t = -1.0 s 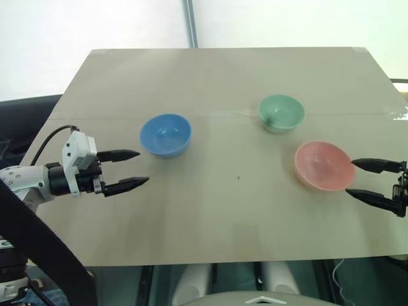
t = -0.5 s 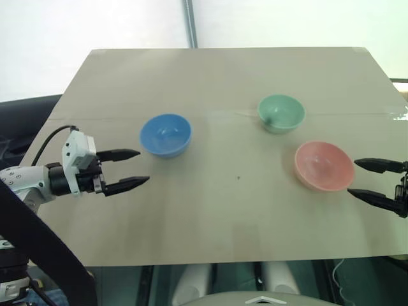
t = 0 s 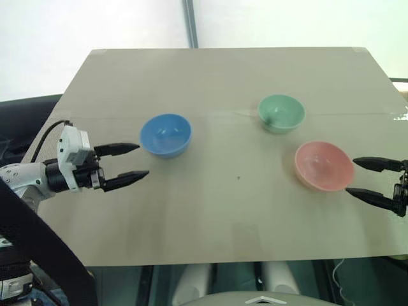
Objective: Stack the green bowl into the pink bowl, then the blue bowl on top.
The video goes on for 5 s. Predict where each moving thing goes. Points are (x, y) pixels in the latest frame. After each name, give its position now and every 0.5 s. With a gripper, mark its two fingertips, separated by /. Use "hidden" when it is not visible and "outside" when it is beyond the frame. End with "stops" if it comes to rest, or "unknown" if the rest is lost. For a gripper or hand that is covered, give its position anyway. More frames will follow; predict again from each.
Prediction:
pink bowl: (324, 166) (324, 166) (333, 164) (291, 164) (249, 164) (235, 168) (233, 169) (229, 169) stops
green bowl: (281, 113) (281, 113) (281, 113) (280, 113) (278, 113) (278, 113) (278, 113) (271, 112) (275, 110) (273, 99) (244, 153)
blue bowl: (166, 135) (166, 135) (166, 135) (164, 136) (162, 136) (161, 136) (161, 136) (154, 138) stops
left gripper: (140, 146)/(150, 171) (143, 138)/(152, 164) (152, 150)/(155, 182) (156, 149)/(158, 181) (159, 147)/(160, 180) (161, 147)/(162, 179) (162, 146)/(164, 178) (163, 138)/(167, 170) (154, 132)/(165, 158) (156, 131)/(167, 157) (157, 131)/(169, 156)
right gripper: (352, 161)/(345, 189) (307, 171)/(299, 198) (318, 168)/(307, 189) (286, 173)/(278, 189) (254, 179)/(248, 189) (235, 173)/(242, 199) (261, 114)/(258, 146) (280, 113)/(271, 137) (276, 124)/(273, 134) (270, 117)/(265, 126) (247, 175)/(251, 183)

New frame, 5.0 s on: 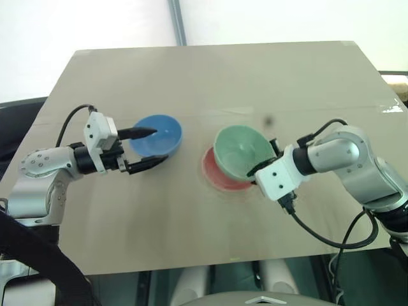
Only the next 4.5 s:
green bowl: (244, 153) (233, 161) (235, 161) (235, 161) (235, 161) (238, 160) (235, 161) (237, 160) (236, 159) (233, 159)
blue bowl: (156, 137) (158, 136) (160, 136) (159, 136) (153, 130) (160, 117) (233, 125) (240, 147) (233, 155) (231, 155)
left gripper: (157, 131)/(169, 156) (159, 132)/(170, 157) (161, 138)/(170, 164) (150, 137)/(161, 159) (156, 141)/(159, 152) (158, 133)/(171, 140) (223, 145)/(228, 157) (232, 161)/(230, 175) (236, 139)/(223, 166) (214, 79)/(221, 110)
right gripper: (247, 175)/(251, 183) (234, 147)/(244, 184) (300, 132)/(298, 166) (314, 117)/(309, 151) (315, 118)/(309, 151) (316, 119)/(309, 153) (317, 120)/(311, 156) (324, 120)/(316, 156) (325, 118)/(317, 154) (324, 117)/(316, 152)

